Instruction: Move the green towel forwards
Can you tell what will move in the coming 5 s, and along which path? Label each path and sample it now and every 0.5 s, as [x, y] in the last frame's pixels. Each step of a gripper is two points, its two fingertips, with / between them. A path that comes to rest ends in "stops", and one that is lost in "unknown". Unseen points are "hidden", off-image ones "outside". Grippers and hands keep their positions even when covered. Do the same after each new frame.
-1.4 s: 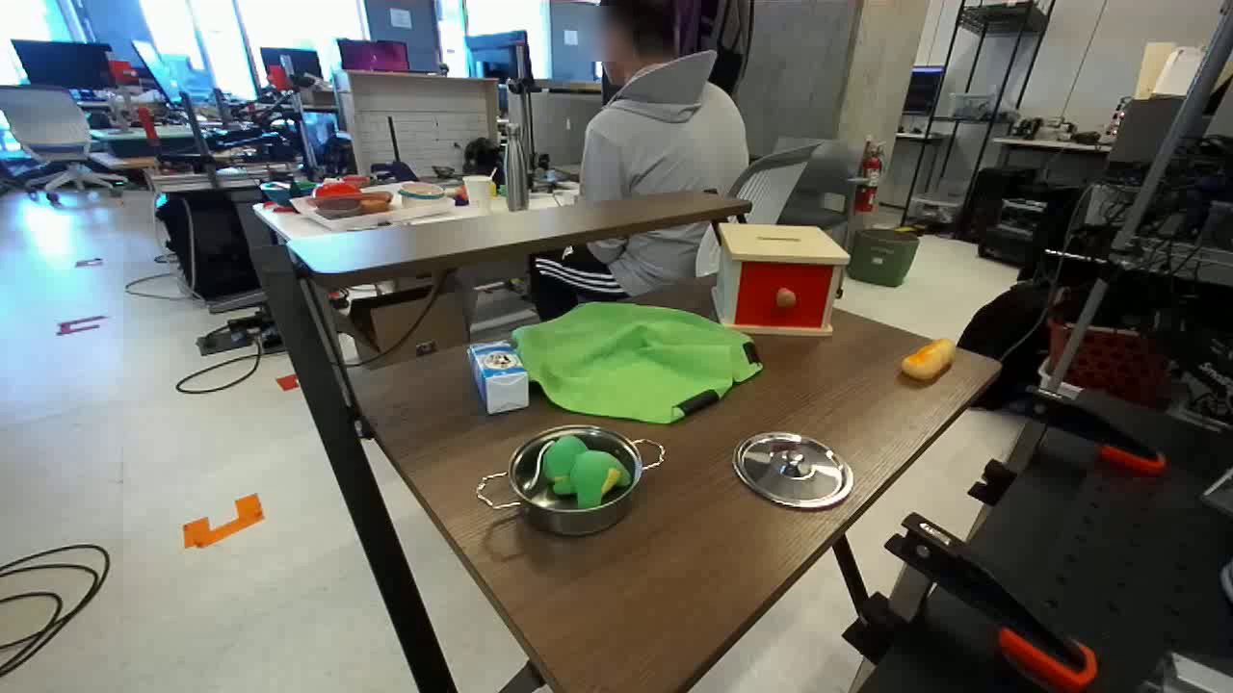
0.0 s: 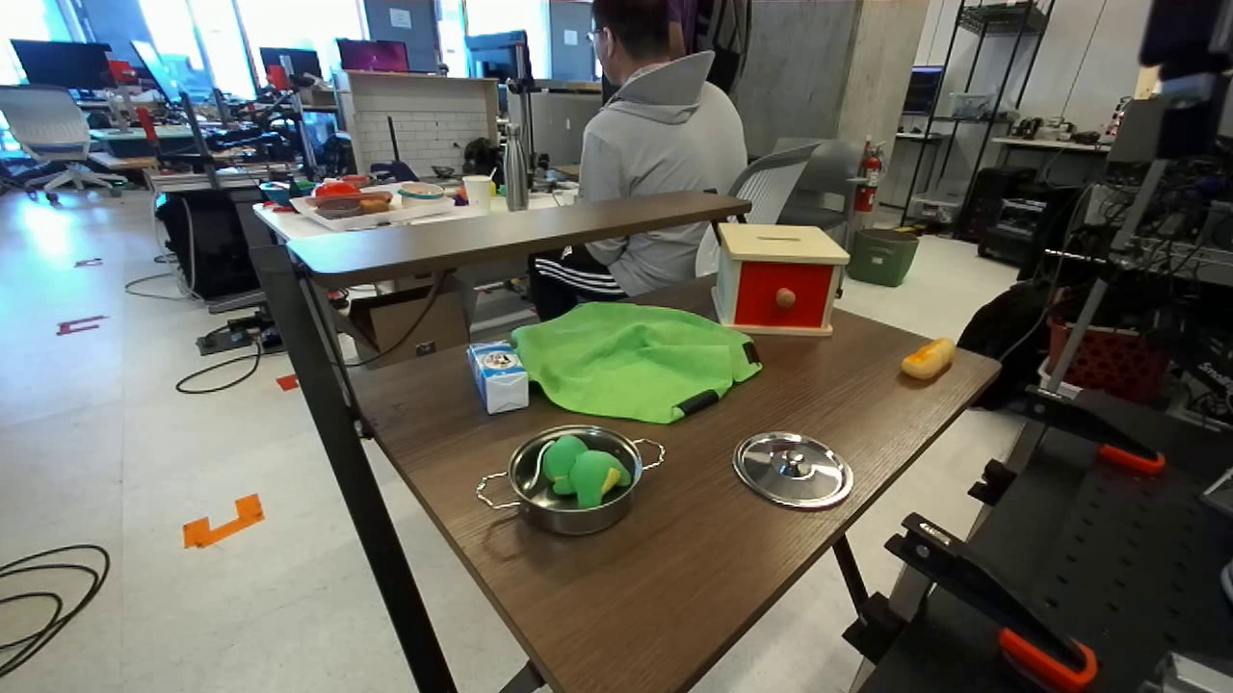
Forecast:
green towel: [636, 360] [636, 360] [636, 360] [636, 360] [636, 360] [636, 360] [639, 364] [663, 376] [722, 387] [780, 385] [806, 385]
gripper: outside/[1194, 157] [1043, 226]/[932, 235] [842, 258]/[743, 257] [729, 283]/[645, 281] [686, 319]/[608, 317] [676, 357]/[602, 357] [673, 366]/[600, 366] [709, 374]/[634, 377] [780, 402]/[701, 409] [843, 397]/[763, 402] [868, 397]/[788, 403]

